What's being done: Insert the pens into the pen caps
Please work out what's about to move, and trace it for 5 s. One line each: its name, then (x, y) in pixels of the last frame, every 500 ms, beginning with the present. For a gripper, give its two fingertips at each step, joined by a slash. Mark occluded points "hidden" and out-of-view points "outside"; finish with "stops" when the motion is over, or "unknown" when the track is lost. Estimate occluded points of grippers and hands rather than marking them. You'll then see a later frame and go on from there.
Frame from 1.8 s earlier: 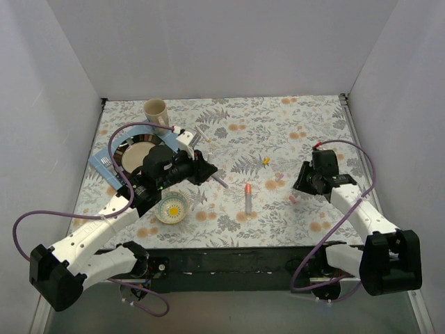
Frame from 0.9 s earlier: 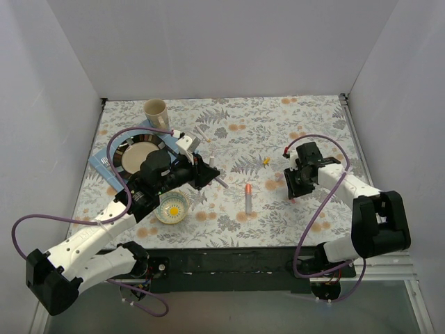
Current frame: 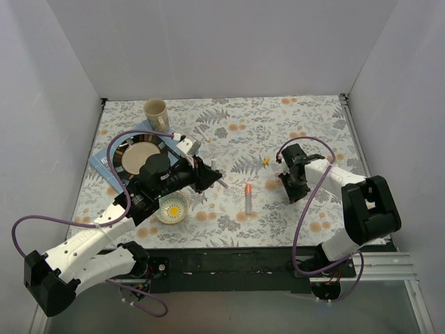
white pen with pink tip: (213, 173) (219, 188) (228, 197) (243, 199) (251, 199) (254, 197) (256, 195) (259, 192) (256, 186) (251, 180) (251, 181)
pink pen cap: hidden (285, 199) (273, 189) (266, 174) (263, 169) (262, 172) (262, 173) (264, 174) (260, 169) (255, 164) (255, 166)
robot's left gripper: (219, 172)/(222, 174) (226, 189)/(227, 190) (236, 202)/(238, 202) (253, 202)/(255, 203) (260, 203)/(262, 204) (262, 202)/(263, 203) (262, 203)/(264, 204) (264, 200)/(266, 201) (263, 191)/(265, 193) (258, 183)/(260, 185) (259, 184)/(260, 186)
robot's right gripper: (290, 201)/(294, 200) (287, 198)/(287, 198) (273, 191)/(273, 191) (265, 173)/(265, 173) (262, 172)/(262, 172) (261, 176)/(261, 176) (262, 179)/(262, 179) (263, 181)/(263, 181) (258, 168)/(271, 167) (252, 150)/(261, 148) (247, 153)/(253, 151)

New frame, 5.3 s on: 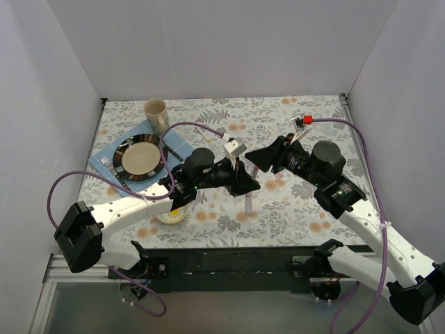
white pen with pink tip: (251, 182) (251, 182) (253, 183) (254, 186) (253, 186) (247, 187) (242, 188) (241, 189) (240, 189) (238, 186) (236, 187)
pink pen cap: (255, 168) (256, 168) (258, 169) (260, 171) (258, 172) (251, 173) (246, 174) stops
robot's left gripper: (259, 184)/(260, 186) (259, 184)/(261, 186) (259, 185)/(260, 187) (261, 186)/(263, 188) (259, 187)/(261, 188) (252, 189)/(253, 191) (247, 188)/(249, 190) (247, 189)/(248, 191) (246, 190)/(247, 192) (244, 185)/(245, 187) (242, 187)/(244, 189)
robot's right gripper: (246, 153)/(253, 151) (247, 153)/(255, 151) (251, 156)/(252, 156) (255, 158)/(256, 158) (254, 161)/(255, 160) (243, 164)/(244, 164) (239, 165)/(240, 165) stops

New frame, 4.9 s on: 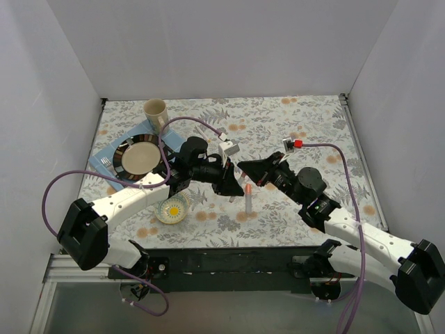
white pen with pink tip: (236, 187) (234, 189) (232, 170) (226, 153) (224, 152) (223, 158) (220, 159) (221, 162) (220, 165) (221, 168) (222, 169)
pink pen cap: (243, 175) (239, 175) (237, 154) (227, 139) (223, 137) (221, 143) (218, 144) (219, 147) hidden (218, 155) (217, 155)
robot's left gripper: (242, 187)/(244, 189) (241, 183)/(243, 185) (241, 163)/(243, 165) (233, 142)/(235, 145) (234, 144)/(235, 146) (232, 150)/(233, 152) (226, 144)/(235, 157) (222, 135)/(234, 149) (224, 132)/(234, 146) (232, 142)/(233, 144) (231, 144)/(232, 145)
robot's right gripper: (238, 167)/(238, 167) (234, 166)/(234, 166) (235, 159)/(242, 159) (236, 175)/(250, 165) (218, 177)/(226, 166) (215, 166)/(215, 165) (212, 169)/(213, 168) (212, 174)/(213, 173) (212, 179)/(212, 177) (213, 180)/(213, 179) (218, 178)/(218, 177)

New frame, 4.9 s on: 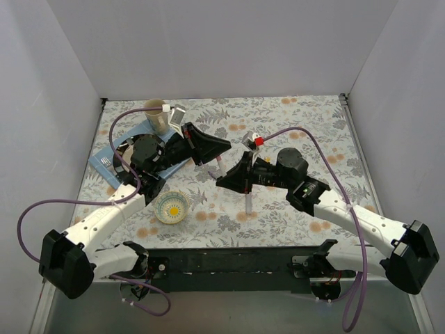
white pen with pink tip: (222, 169) (221, 165) (219, 157) (217, 153) (218, 146) (220, 145) (220, 139) (227, 144) (228, 166) (230, 187) (236, 201)
pink pen cap: (218, 156) (216, 152) (213, 145) (211, 142) (211, 136) (214, 135) (214, 128) (220, 134) (224, 154) (228, 174) (238, 188)
robot's left gripper: (231, 145)/(231, 146) (226, 140)/(227, 141) (224, 132)/(225, 132) (219, 129)/(220, 130) (220, 123)/(221, 124) (223, 122)/(224, 123) (220, 115)/(221, 115) (229, 121)/(230, 121) (243, 155)/(244, 155) (237, 169)/(239, 169) (239, 185)/(244, 184)
robot's right gripper: (217, 179)/(217, 178) (217, 175)/(217, 174) (218, 166)/(219, 164) (215, 165)/(215, 164) (216, 157)/(217, 155) (218, 156)/(219, 155) (216, 148)/(216, 147) (226, 152)/(227, 151) (241, 164)/(246, 156) (261, 183)/(270, 172) (261, 183)/(272, 174)

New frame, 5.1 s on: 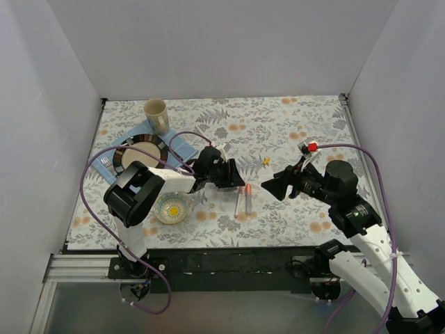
purple pen: hidden hidden (218, 180) (218, 181) (219, 184) (225, 184) (234, 178) (236, 177) (237, 178) (236, 178) (232, 175)
robot's left gripper: (237, 185)/(245, 184) (225, 162)/(236, 157) (211, 173)/(220, 166) (211, 178)/(218, 173) (218, 183)/(220, 182) (224, 176)/(227, 176) (237, 172)/(239, 173) (237, 173)/(239, 173) (239, 173)/(241, 174) (240, 176)/(245, 178) (240, 179)/(242, 180)
robot's right gripper: (262, 183)/(273, 175) (267, 180)/(281, 177) (268, 180)/(282, 179) (268, 181)/(281, 180) (266, 182)/(279, 182) (252, 165)/(264, 166) (235, 167)/(242, 167) (236, 166)/(240, 166) (239, 165)/(239, 165) (238, 163)/(238, 163) (237, 160)/(244, 159)

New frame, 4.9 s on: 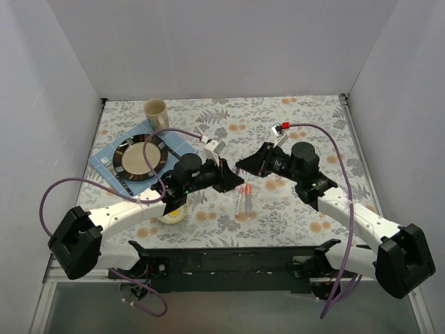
purple pen: (236, 177) (223, 167) (214, 163) (213, 162) (211, 160) (208, 158) (207, 160) (215, 174) (227, 188) (233, 186) (238, 183)
light purple pen cap: (280, 177) (280, 177) (280, 177) (280, 177) hidden hidden hidden hidden hidden hidden (245, 155)
robot's left gripper: (242, 180)/(244, 180) (230, 169)/(232, 170) (219, 167)/(221, 168) (218, 166)/(220, 167) (216, 164)/(218, 166) (214, 163)/(216, 164) (211, 161)/(214, 162) (220, 180)/(222, 181) (237, 194)/(238, 194) (244, 189)/(246, 190) (246, 188)/(247, 189)
robot's right gripper: (237, 162)/(239, 162) (261, 146)/(275, 141) (277, 175)/(278, 163) (278, 178)/(277, 168) (279, 181)/(278, 172) (274, 178)/(274, 178) (261, 185)/(261, 185) (252, 164)/(252, 164) (244, 152)/(244, 152) stops

